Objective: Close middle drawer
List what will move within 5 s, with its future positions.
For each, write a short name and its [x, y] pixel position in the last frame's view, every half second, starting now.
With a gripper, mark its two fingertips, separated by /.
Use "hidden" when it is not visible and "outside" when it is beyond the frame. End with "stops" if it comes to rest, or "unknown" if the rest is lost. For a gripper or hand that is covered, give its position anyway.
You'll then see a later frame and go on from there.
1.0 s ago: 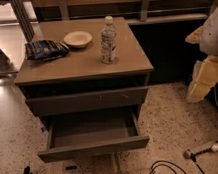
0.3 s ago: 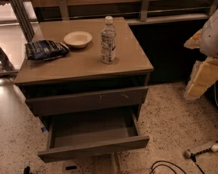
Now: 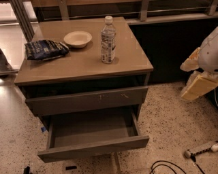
robot gripper with yellow fingers: [181, 68]/[183, 98] [167, 106]/[168, 116] [162, 118]/[163, 122] [155, 130]/[155, 134] [139, 154]/[140, 157] [134, 160]/[134, 165] [129, 167]/[129, 173] [126, 165]/[126, 170] [123, 161]/[123, 167] [123, 158]/[123, 162] [122, 153]/[123, 157]

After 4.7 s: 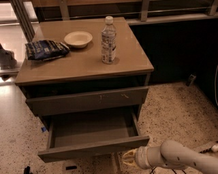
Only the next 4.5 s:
grey wooden drawer: [93, 133] [93, 133] [93, 133] [93, 130] [93, 125] [92, 120] [91, 113] stops
robot gripper with yellow fingers: [123, 157]/[123, 161] [122, 151]/[123, 155] [122, 146]/[122, 150] [121, 141]/[122, 145] [121, 134]/[122, 137] [121, 126]/[121, 129] [118, 119]/[118, 122] [118, 121]/[118, 124] [119, 126]/[119, 129] [118, 135]/[119, 137]

